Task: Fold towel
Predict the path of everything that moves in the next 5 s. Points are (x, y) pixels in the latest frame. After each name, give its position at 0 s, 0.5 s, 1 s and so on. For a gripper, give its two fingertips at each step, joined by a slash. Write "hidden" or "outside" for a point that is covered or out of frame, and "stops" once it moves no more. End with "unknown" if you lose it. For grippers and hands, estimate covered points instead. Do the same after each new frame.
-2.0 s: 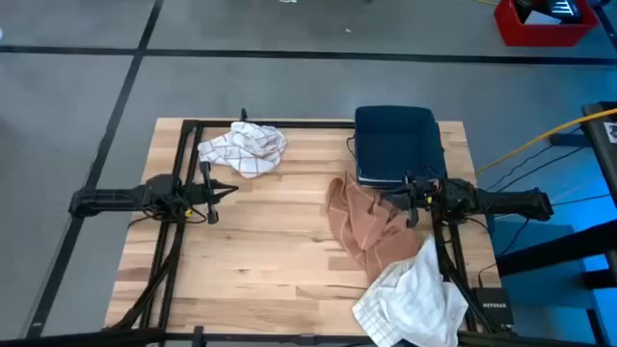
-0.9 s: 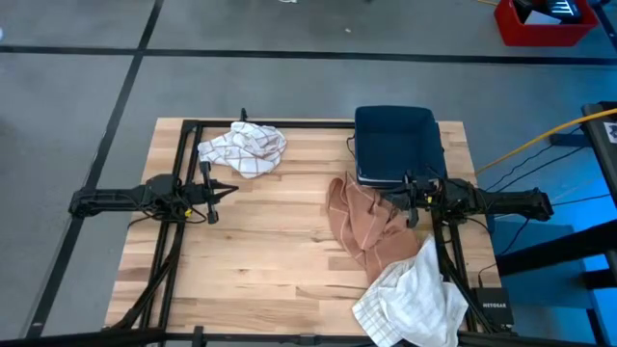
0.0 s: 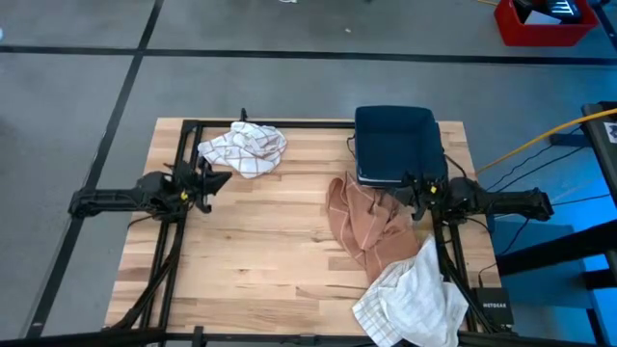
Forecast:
white checkered towel: (247, 148) (247, 148) (247, 148) (247, 149) (251, 151) (278, 183) (278, 183) (278, 183) (278, 183) (279, 182) (272, 182)
robot's left gripper: (233, 174)/(233, 174) (239, 153)/(239, 153) (244, 140)/(244, 140) (229, 140)/(237, 146) (236, 169)/(243, 173) (258, 194)/(261, 200) (251, 188)/(254, 195) (253, 188)/(255, 196) (253, 192)/(253, 195) (262, 177)/(262, 177) (256, 198)/(256, 199)
robot's right gripper: (384, 186)/(383, 185) (383, 172)/(384, 172) (378, 173)/(378, 173) (373, 179)/(373, 178) (369, 184)/(370, 184) (363, 190)/(363, 189) (355, 195)/(355, 194) (352, 195)/(352, 194) (352, 192)/(352, 192) (349, 180)/(349, 179) (319, 189)/(321, 179)

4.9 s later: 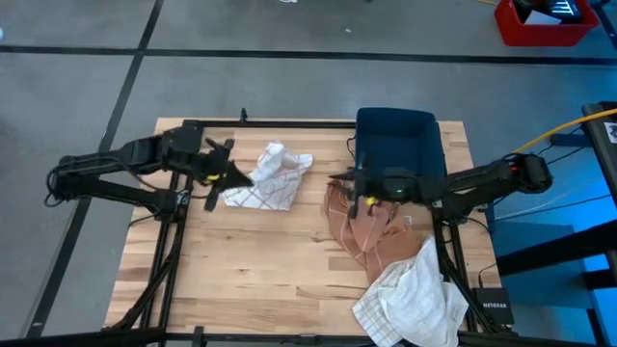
white checkered towel: (271, 180) (276, 190) (270, 192) (269, 193) (271, 188) (269, 166) (266, 139) (271, 129) (272, 145) (269, 176) (267, 181)
robot's left gripper: (256, 188)/(256, 188) (249, 225)/(249, 225) (237, 232)/(237, 232) (238, 230)/(238, 230) (232, 216)/(232, 216) (215, 119)/(215, 119) (191, 91)/(191, 91) (188, 76)/(189, 77) (212, 128)/(212, 128) (216, 182)/(216, 183) (215, 182)/(215, 182)
robot's right gripper: (325, 185)/(326, 178) (304, 201)/(305, 189) (298, 198)/(296, 186) (306, 199)/(302, 189) (310, 177)/(310, 176) (320, 121)/(320, 120) (326, 96)/(326, 95) (339, 71)/(339, 70) (322, 151)/(322, 150) (307, 203)/(307, 203) (299, 157)/(299, 156)

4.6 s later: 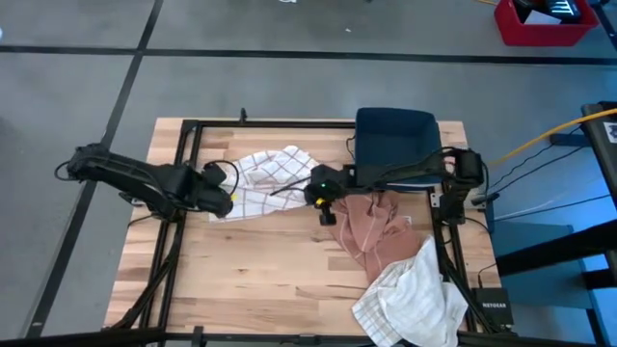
white checkered towel: (268, 182) (267, 181) (267, 180) (267, 179) (268, 179) (268, 179) (270, 178) (274, 174) (269, 141) (258, 113) (253, 116)
robot's left gripper: (216, 184)/(216, 184) (215, 182)/(215, 182) (220, 184)/(220, 184) (221, 184)/(221, 185) (222, 185)/(222, 185) (223, 185)/(223, 185) (225, 185)/(225, 185) (228, 153)/(228, 154) (192, 96)/(192, 96) (146, 57)/(147, 58) (129, 50)/(130, 50)
robot's right gripper: (307, 201)/(307, 201) (300, 156)/(301, 155) (315, 178)/(316, 168) (312, 202)/(313, 192) (308, 190)/(313, 181) (316, 194)/(319, 186) (317, 188)/(317, 186) (335, 164)/(336, 164) (350, 116)/(351, 115) (370, 71)/(371, 70) (375, 65)/(376, 63)

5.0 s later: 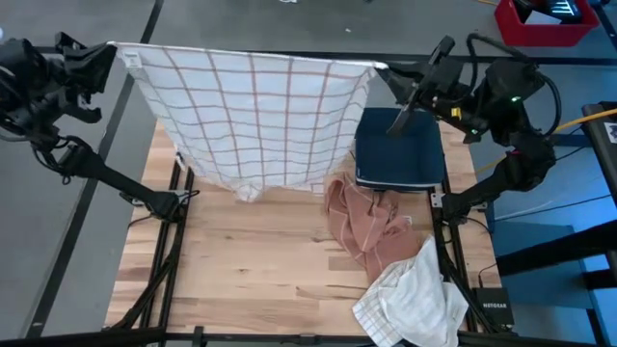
white checkered towel: (253, 116) (261, 147) (269, 179) (278, 210) (270, 196) (263, 182) (253, 164) (251, 157) (253, 178) (256, 204) (248, 216)
robot's left gripper: (129, 50)/(130, 50) (148, 69)/(148, 70) (189, 112)/(189, 112) (158, 170)/(157, 170) (95, 85)/(95, 85) (155, 67)/(155, 68) (167, 76)/(168, 76) (166, 73)/(167, 73) (202, 119)/(202, 120) (190, 161)/(189, 162) (117, 116)/(116, 116)
robot's right gripper: (375, 65)/(376, 63) (372, 90)/(373, 89) (368, 121)/(368, 120) (382, 168)/(381, 166) (406, 124)/(405, 122) (367, 105)/(368, 104) (349, 98)/(350, 97) (349, 89)/(349, 89) (333, 127)/(334, 126) (335, 190)/(335, 189) (364, 240)/(363, 239)

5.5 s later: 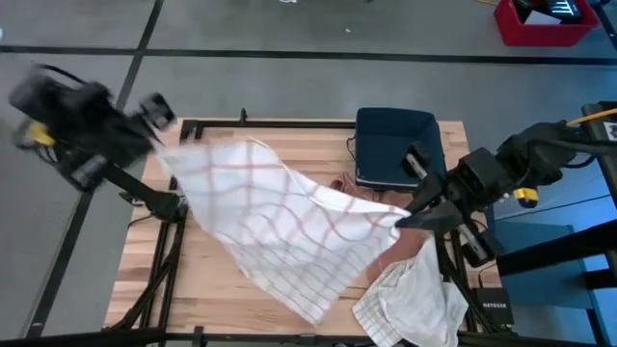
white checkered towel: (281, 222) (268, 215) (277, 222) (288, 237) (274, 256) (260, 276) (251, 225) (234, 176) (235, 158) (261, 173) (271, 187)
robot's left gripper: (165, 150)/(165, 151) (146, 137)/(145, 137) (195, 139)/(195, 140) (222, 207)/(222, 207) (161, 265)/(161, 265) (79, 230)/(79, 230) (98, 150)/(98, 150) (131, 90)/(131, 90) (132, 86)/(132, 86) (142, 107)/(142, 107) (137, 113)/(137, 113)
robot's right gripper: (395, 226)/(394, 224) (379, 210)/(378, 208) (350, 184)/(350, 182) (337, 195)/(337, 194) (352, 275)/(351, 273) (397, 231)/(396, 229) (353, 137)/(354, 135) (346, 126)/(346, 124) (349, 149)/(349, 147) (368, 159)/(368, 157) (388, 161)/(387, 159)

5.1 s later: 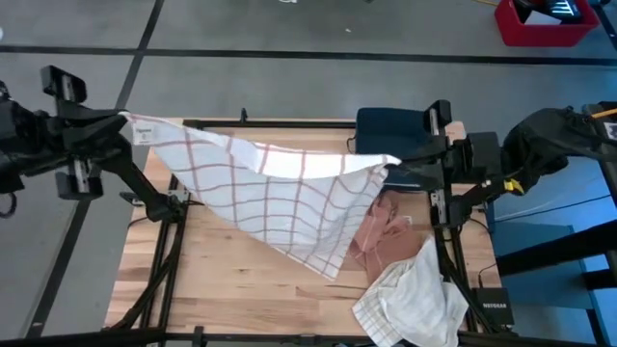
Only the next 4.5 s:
white checkered towel: (273, 190) (274, 183) (265, 187) (267, 204) (272, 215) (270, 224) (260, 236) (260, 232) (259, 227) (258, 224)
robot's left gripper: (138, 114)/(138, 114) (153, 88)/(153, 88) (166, 118)/(166, 118) (186, 154)/(186, 154) (198, 161)/(198, 161) (205, 184)/(205, 184) (163, 256)/(163, 256) (86, 207)/(86, 207) (59, 166)/(59, 167) (168, 136)/(168, 137)
robot's right gripper: (386, 165)/(385, 163) (371, 171)/(371, 169) (343, 172)/(344, 170) (335, 189)/(336, 187) (318, 193)/(318, 192) (319, 194)/(319, 193) (333, 239)/(333, 238) (372, 268)/(371, 266) (364, 217)/(364, 215) (345, 156)/(345, 155)

